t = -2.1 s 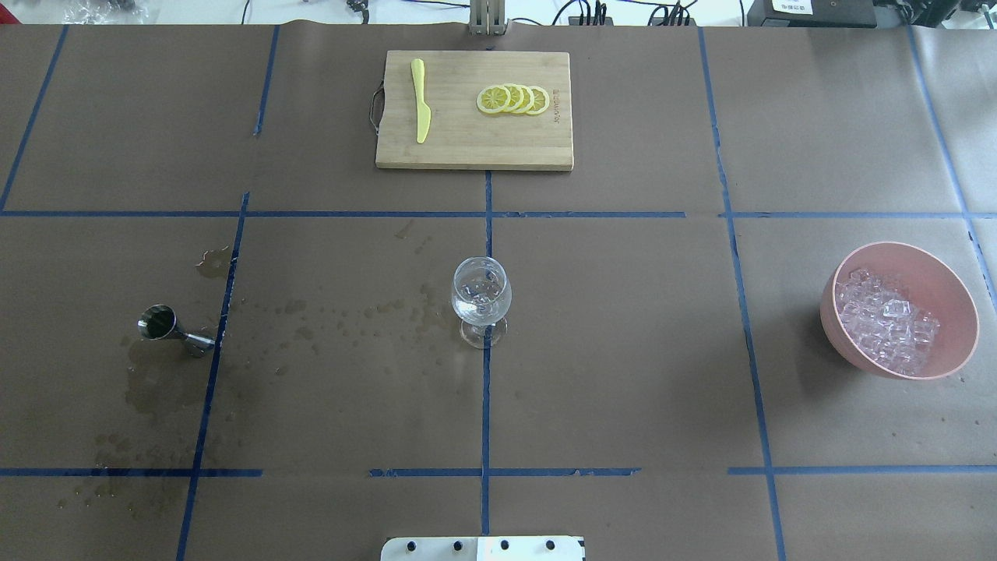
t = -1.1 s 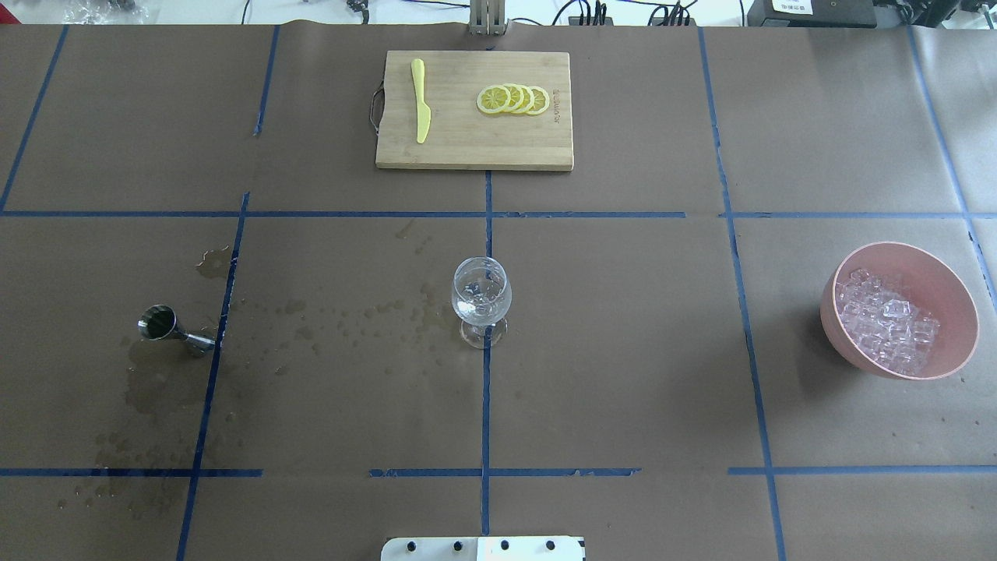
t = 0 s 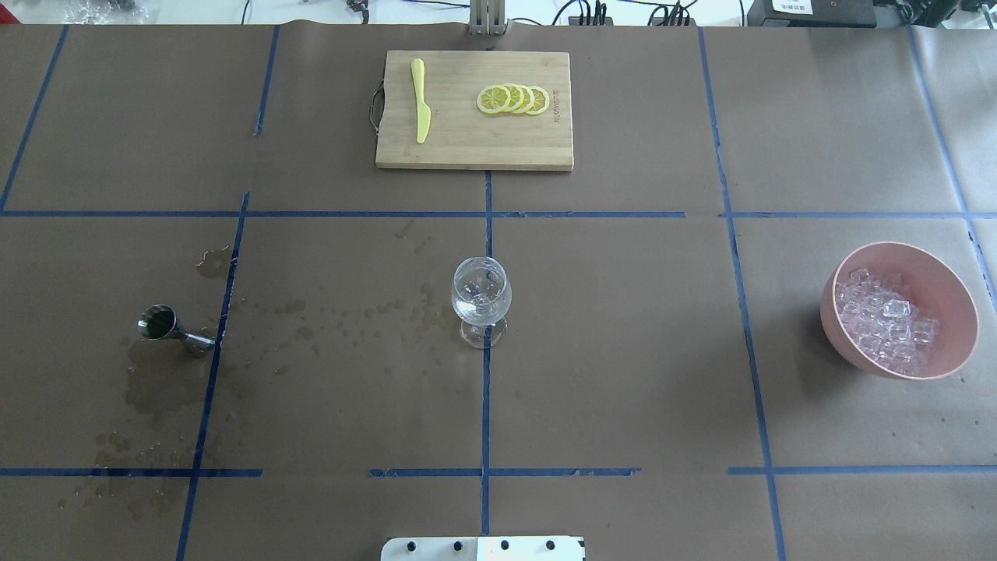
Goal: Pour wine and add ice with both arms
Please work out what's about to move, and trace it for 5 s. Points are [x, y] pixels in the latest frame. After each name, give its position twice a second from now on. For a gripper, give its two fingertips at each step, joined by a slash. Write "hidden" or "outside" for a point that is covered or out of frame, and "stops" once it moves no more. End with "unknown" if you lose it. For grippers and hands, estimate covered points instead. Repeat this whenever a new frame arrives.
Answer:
robot's left gripper: outside outside/[43, 113] [63, 172]/[125, 194] [102, 248]/[165, 263] [110, 290]/[174, 303] [128, 316]/[190, 329] [146, 323]/[200, 333] [166, 326]/[197, 332] stops

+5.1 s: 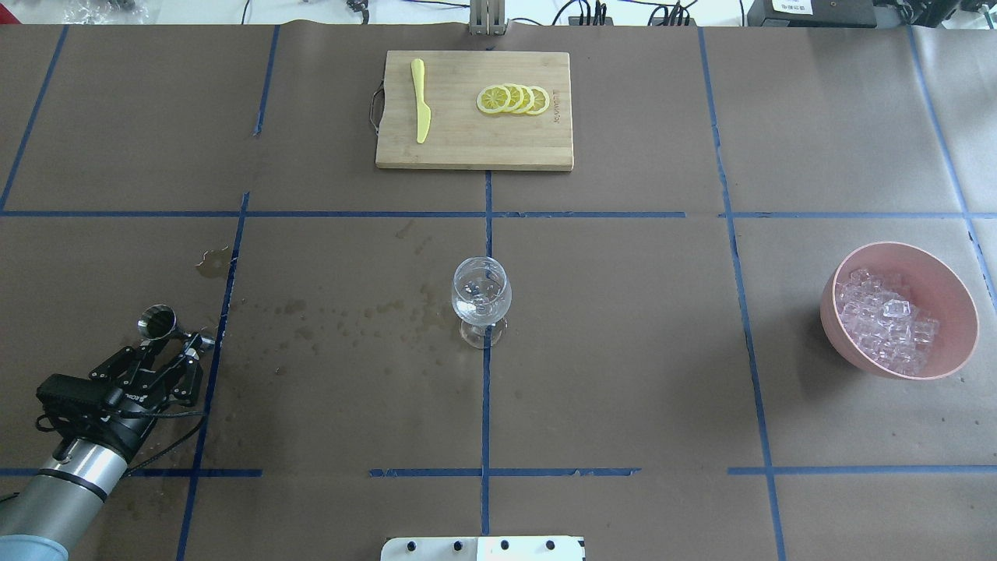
steel jigger: [173, 329] [173, 329] [173, 329] [173, 329] [172, 329] [170, 327] [168, 324] [166, 317] [164, 298] [183, 270] [259, 244]
robot's left gripper: [169, 331]/[198, 337] [171, 331]/[199, 337] [169, 331]/[198, 338] [169, 331]/[197, 337] [169, 329]/[197, 335] [170, 325]/[194, 330] [173, 320]/[191, 324] [175, 317]/[189, 319] [175, 298]/[188, 300] [182, 263]/[197, 268] [260, 230]/[276, 237]

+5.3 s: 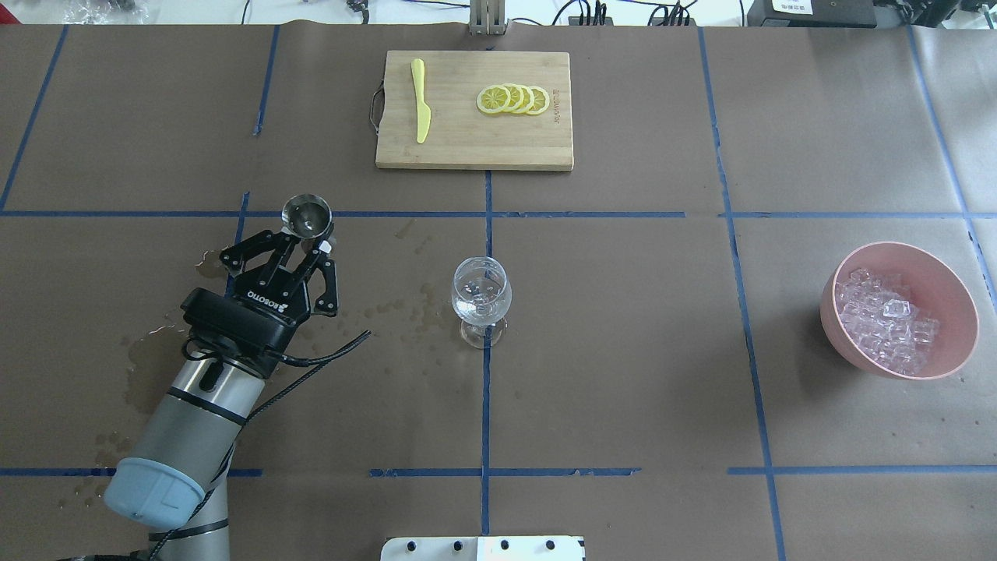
steel jigger: [310, 226] [373, 240] [432, 253] [458, 254] [447, 254] [438, 250] [427, 245] [426, 243] [425, 241] [421, 232] [412, 224]
robot's left gripper: [311, 214]/[328, 222] [370, 220]/[386, 229] [423, 244]/[437, 254] [445, 240]/[457, 251] [439, 235]/[448, 246] [431, 230]/[439, 241] [426, 224]/[432, 235] [428, 223]/[431, 234] [428, 220]/[429, 231] [425, 212]/[426, 223] [416, 195]/[421, 207]

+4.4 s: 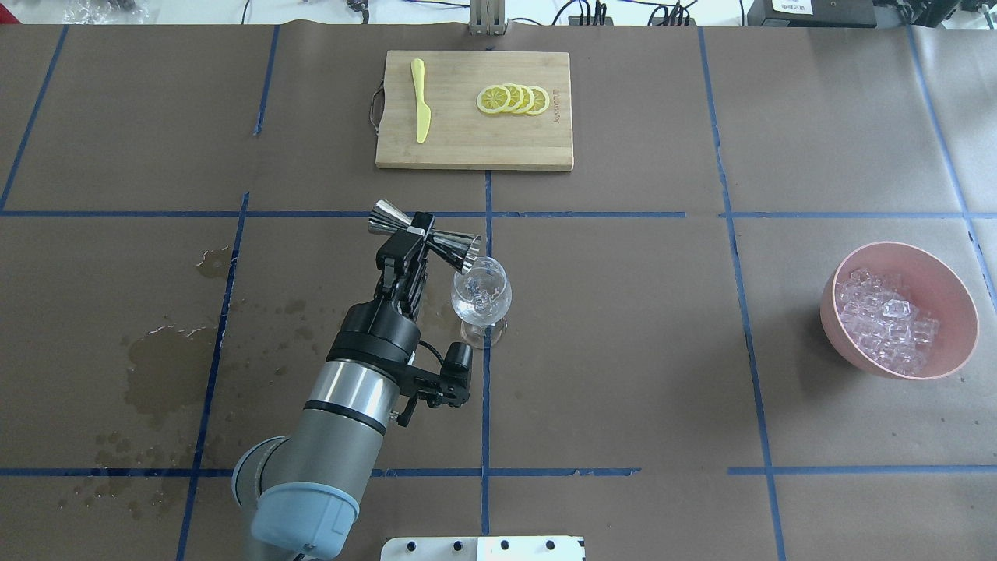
steel jigger: [424, 235] [414, 224] [398, 227] [294, 257] [187, 275] [144, 286] [121, 292] [127, 294] [134, 295] [148, 302] [162, 310]
robot's left gripper: [427, 215]/[428, 226] [417, 198]/[421, 210] [382, 208]/[389, 220] [287, 234]/[298, 245] [174, 254]/[189, 265] [135, 277]/[150, 288] [133, 289]/[146, 296] [137, 288]/[149, 293] [147, 288]/[161, 292] [161, 296]/[174, 302] [175, 308]/[187, 313]

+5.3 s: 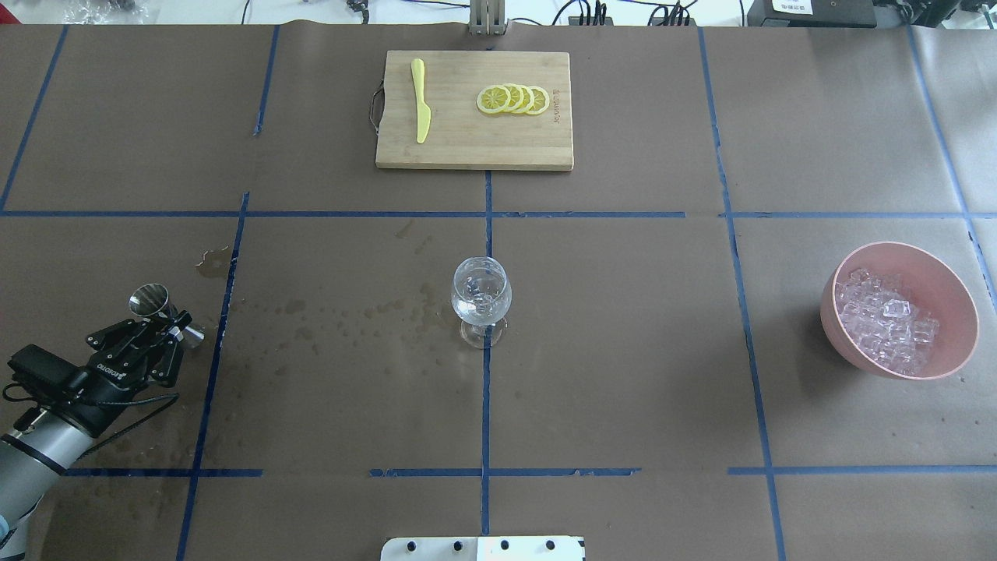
steel jigger: [164, 313] [165, 316] [167, 319] [169, 321] [169, 324] stops
robot's left gripper: [176, 309]/[188, 314] [176, 311]/[188, 316] [178, 313]/[190, 318] [181, 317]/[192, 322] [182, 319]/[193, 324] [177, 318]/[195, 326] [168, 316]/[195, 328] [129, 303]/[184, 322] [119, 286]/[179, 305] [105, 265]/[171, 288] [81, 202]/[152, 233]

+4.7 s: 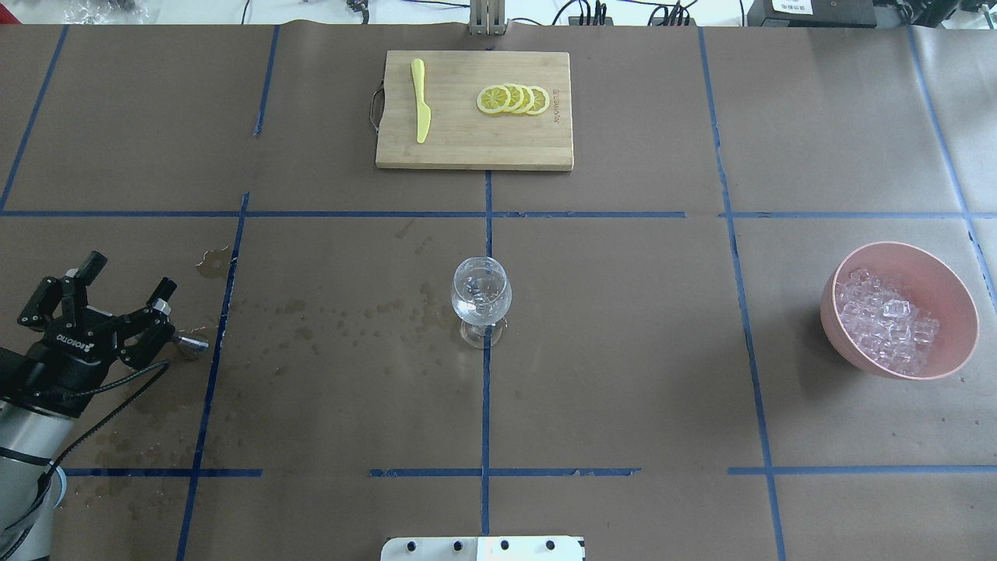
robot's left gripper: [98, 252]/[165, 278] [71, 175]/[143, 208] outside/[73, 125] outside outside outside outside outside stops
robot's right gripper: outside outside outside outside outside outside outside [982, 254]/outside [960, 295]/outside [912, 306]/[957, 303] [894, 305]/[931, 303]

